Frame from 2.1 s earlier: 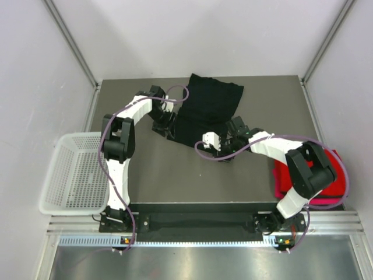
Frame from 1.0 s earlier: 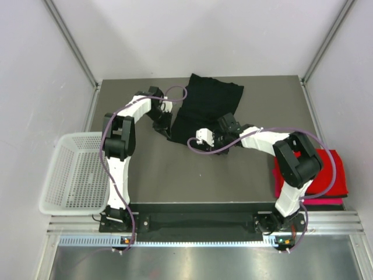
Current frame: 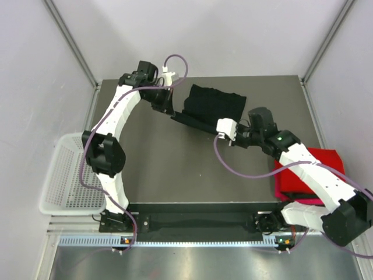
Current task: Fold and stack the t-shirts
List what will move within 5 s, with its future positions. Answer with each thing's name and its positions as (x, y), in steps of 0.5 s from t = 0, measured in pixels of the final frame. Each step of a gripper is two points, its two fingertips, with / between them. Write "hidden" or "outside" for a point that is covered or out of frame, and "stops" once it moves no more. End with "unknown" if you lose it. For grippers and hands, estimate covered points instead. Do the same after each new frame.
robot's left gripper: (174, 115)/(174, 115) (181, 106)/(181, 106) (187, 96)/(187, 96) (191, 85)/(191, 85) (189, 77)/(193, 79) (179, 86)/(184, 88) (199, 102)/(202, 103) (203, 108)/(206, 109) stops
robot's right gripper: (230, 137)/(230, 137) (233, 134)/(233, 134) (238, 108)/(238, 108) (240, 96)/(240, 96) (242, 92)/(247, 88) (245, 96)/(256, 96) (238, 106)/(245, 114) (236, 106)/(244, 112) (228, 106)/(237, 111) (226, 106)/(234, 110) (225, 111)/(226, 111)

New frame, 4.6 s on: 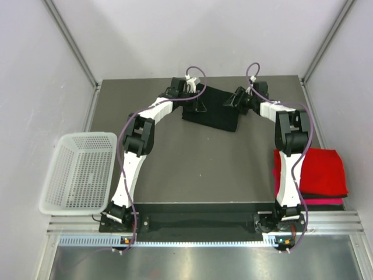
black t-shirt: (212, 108) (213, 112) (228, 124) (249, 145) (270, 162) (285, 162) (296, 161) (305, 168) (314, 173) (313, 171) (312, 169)
robot's left gripper: (204, 110)/(206, 111) (202, 110)/(204, 110) (175, 83)/(178, 85) (167, 87)/(170, 89) (164, 86)/(167, 88) (163, 87)/(167, 89) (163, 87)/(167, 89) (164, 89)/(167, 91) (165, 91)/(169, 93) (166, 91)/(169, 93) (158, 91)/(170, 96)
robot's right gripper: (224, 106)/(231, 110) (226, 112)/(226, 112) (236, 116)/(237, 116) (254, 136)/(255, 136) (277, 158)/(278, 158) (297, 154)/(298, 153) (305, 155)/(305, 154) (315, 163)/(315, 163) (338, 172)/(339, 172) (338, 165)/(338, 165) (334, 143)/(364, 140)

